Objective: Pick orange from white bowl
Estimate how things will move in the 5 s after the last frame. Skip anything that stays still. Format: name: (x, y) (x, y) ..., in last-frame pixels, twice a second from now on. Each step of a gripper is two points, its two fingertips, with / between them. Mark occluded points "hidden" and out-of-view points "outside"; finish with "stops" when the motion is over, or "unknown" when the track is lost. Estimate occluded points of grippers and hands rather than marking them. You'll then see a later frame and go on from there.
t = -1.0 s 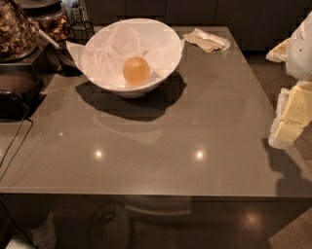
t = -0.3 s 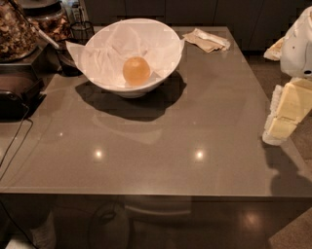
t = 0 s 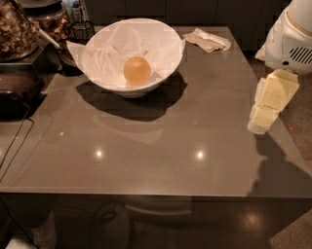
robot gripper: (256, 130)/(257, 56) (244, 123)/(247, 54) (224, 107)/(233, 47) (207, 93)/(220, 40) (204, 87)/(217, 36) (188, 75)/(203, 28) (172, 63)/(187, 20) (163, 62)/(179, 21) (151, 62)/(166, 24) (147, 63)/(162, 26) (137, 65)/(153, 31)

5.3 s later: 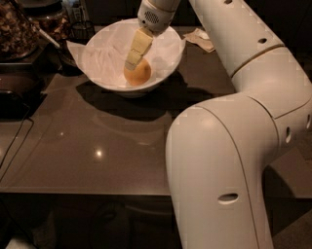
orange: (136, 71) (136, 71) (136, 71) (136, 71) (136, 71) (136, 71) (136, 71) (135, 67) (133, 59) (131, 58) (129, 57)
robot gripper: (130, 67)/(146, 35) (128, 71)/(145, 40) (126, 75)/(144, 45) (125, 80)/(143, 51) (126, 85)/(144, 57) (129, 85)/(140, 65) (131, 85)/(138, 69) (131, 81)/(137, 65) (130, 75)/(135, 56) (128, 73)/(134, 55) (126, 74)/(131, 54)

